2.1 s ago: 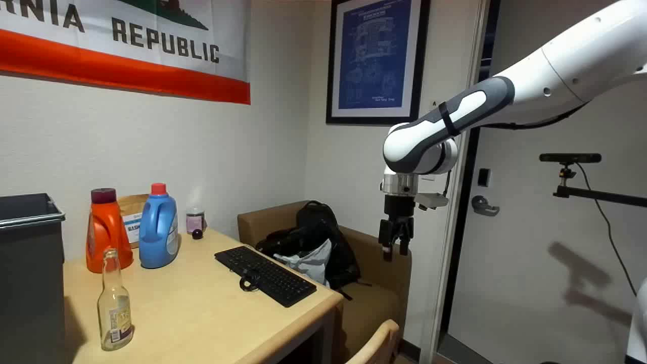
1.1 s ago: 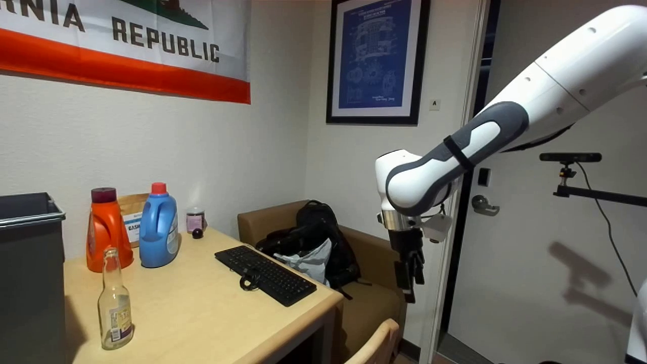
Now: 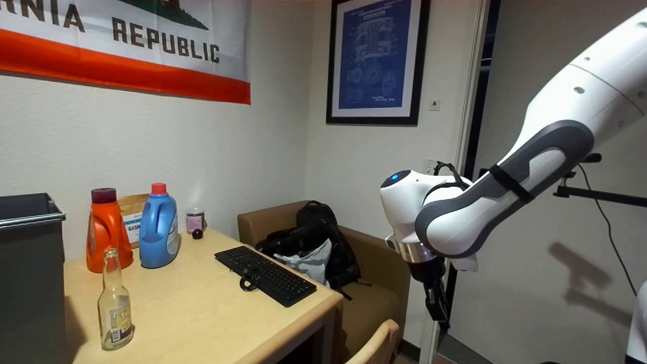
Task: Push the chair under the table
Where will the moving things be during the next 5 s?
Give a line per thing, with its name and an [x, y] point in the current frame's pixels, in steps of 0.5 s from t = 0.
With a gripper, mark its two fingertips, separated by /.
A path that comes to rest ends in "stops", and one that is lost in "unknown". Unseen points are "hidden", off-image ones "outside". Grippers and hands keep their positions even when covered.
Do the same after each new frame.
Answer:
gripper: [443, 308]/[444, 326] [440, 310]/[442, 322] [435, 301]/[439, 331] [430, 302]/[435, 333] [431, 317]/[438, 350] [421, 351]/outside [404, 355]/outside outside outside outside outside

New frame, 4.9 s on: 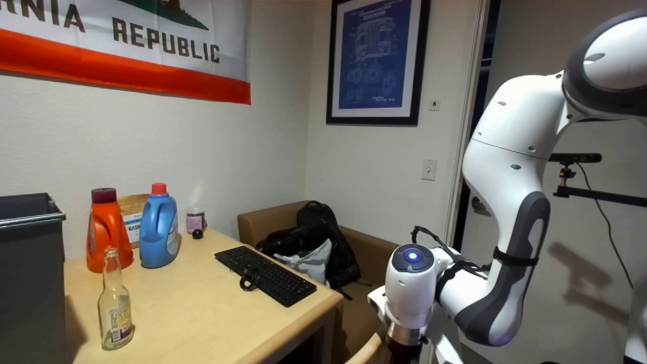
wooden chair: [377, 346] [377, 346] [376, 346] [374, 346] [371, 345] [364, 344] [358, 343] [347, 342] [330, 340] [314, 337] [305, 335]
gripper: outside outside outside outside outside outside outside [388, 362]/[388, 363] [372, 348]/[371, 349] [360, 339]/[360, 339] [350, 331]/[350, 331]

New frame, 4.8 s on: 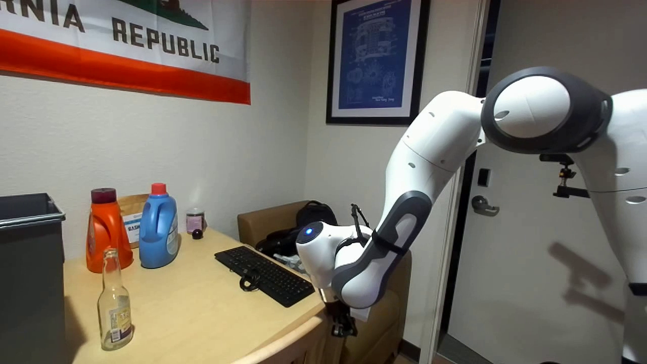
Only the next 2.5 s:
gripper: [353, 334]/[353, 334] [350, 331]/[350, 331] [352, 329]/[351, 332] [385, 344]/outside [418, 346]/outside [394, 315]/[386, 347]

